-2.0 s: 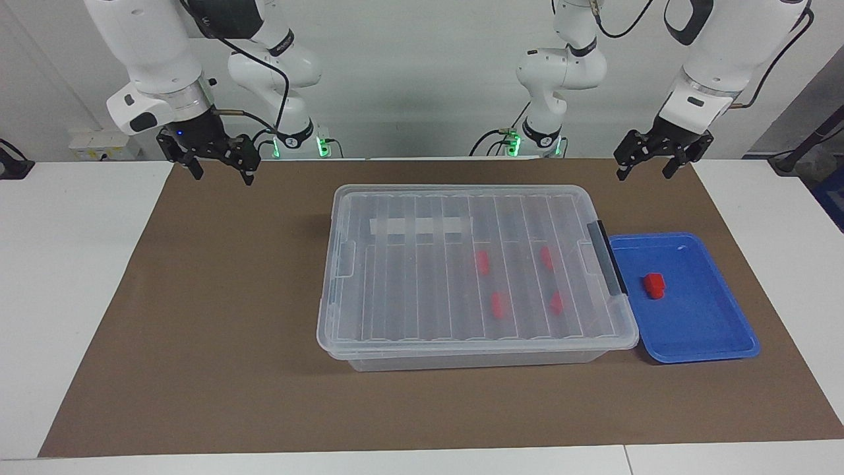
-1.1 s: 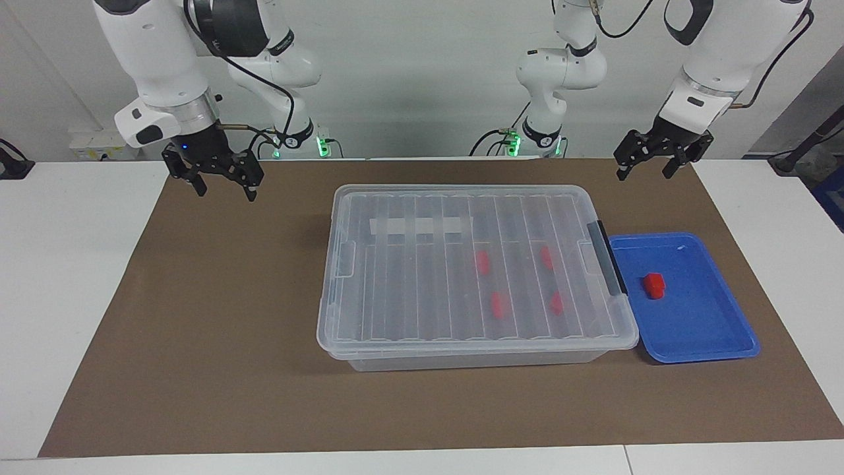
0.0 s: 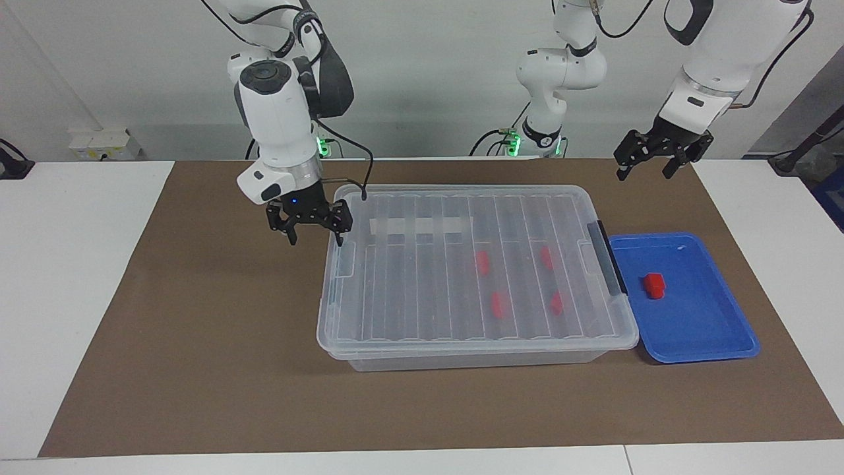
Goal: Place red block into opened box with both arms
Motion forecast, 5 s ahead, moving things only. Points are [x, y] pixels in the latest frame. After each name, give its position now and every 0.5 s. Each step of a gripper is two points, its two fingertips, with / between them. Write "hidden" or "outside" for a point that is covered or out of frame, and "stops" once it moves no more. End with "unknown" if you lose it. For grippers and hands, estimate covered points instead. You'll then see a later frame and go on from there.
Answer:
clear plastic lid: [470, 268] [470, 268] [469, 268] [446, 268] [404, 268] [376, 268] [362, 268] stops
robot's left gripper: [624, 177]/[666, 174] [624, 177]/[666, 174] [624, 177]/[666, 174] [624, 177]/[666, 174] [624, 177]/[666, 174] [624, 177]/[666, 174] [618, 177]/[660, 174] [661, 201]/[704, 199] [642, 253]/[681, 253] [648, 267]/[684, 267] [642, 281]/[678, 281]
robot's right gripper: [296, 242]/[338, 243] [306, 241]/[347, 242] [298, 239]/[339, 241] [271, 244]/[313, 244] [232, 248]/[275, 245] [194, 249]/[239, 239] [183, 249]/[227, 238] [177, 241]/[224, 233] [191, 199]/[239, 202] [180, 169]/[230, 175] [185, 172]/[233, 177]

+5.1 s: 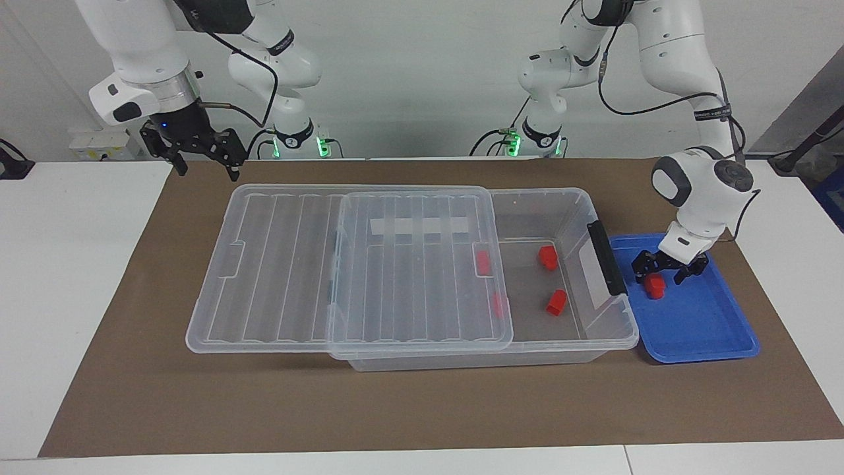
red block: [654, 285] [656, 286] [657, 284] [641, 265] [592, 261] [552, 265] [533, 268] [526, 276] stops
robot's left gripper: [642, 281]/[678, 281] [649, 285]/[664, 285] [652, 282]/[665, 283] [656, 258]/[670, 258] [559, 253]/[573, 249] [548, 276]/[561, 272] [525, 270]/[537, 266] [519, 278]/[530, 275] [518, 285]/[529, 282] [511, 286]/[537, 279] [517, 282]/[550, 272]
robot's right gripper: [185, 172]/[234, 177] [190, 171]/[237, 176] [188, 171]/[236, 176] [188, 171]/[235, 176] [188, 171]/[235, 176] [188, 171]/[235, 176] [188, 171]/[235, 176] [188, 171]/[235, 176] [185, 171]/[232, 176] [184, 173]/[232, 178] [162, 200]/[203, 206]

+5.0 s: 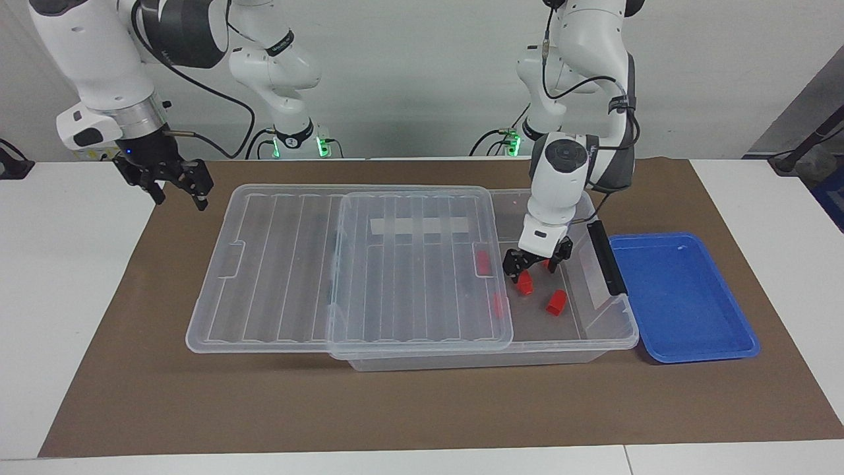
clear plastic lid: [356, 268] [356, 268] [356, 268] [369, 268] [407, 268] [440, 268] [456, 268] [461, 268] [467, 268] stops
robot's left gripper: [517, 282]/[550, 272] [557, 251]/[594, 240] [644, 204]/[686, 195] [635, 197]/[677, 188] [633, 184]/[673, 177] stops
robot's right gripper: [163, 199]/[203, 205] [149, 241]/[180, 245] [167, 254]/[194, 257] [198, 258]/[222, 259] [245, 258]/[262, 257] [280, 254]/[298, 252] [294, 251]/[313, 248] [298, 250]/[317, 247] [303, 249]/[322, 246] [295, 250]/[322, 245] [230, 226]/[276, 224]

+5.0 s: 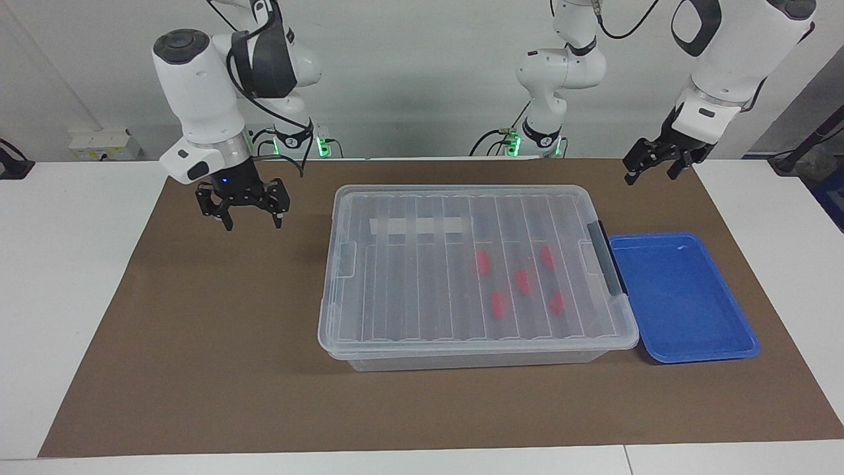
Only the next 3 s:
robot's right gripper: [231, 226]/[276, 224] [192, 187]/[242, 189] [185, 176]/[233, 180] stops

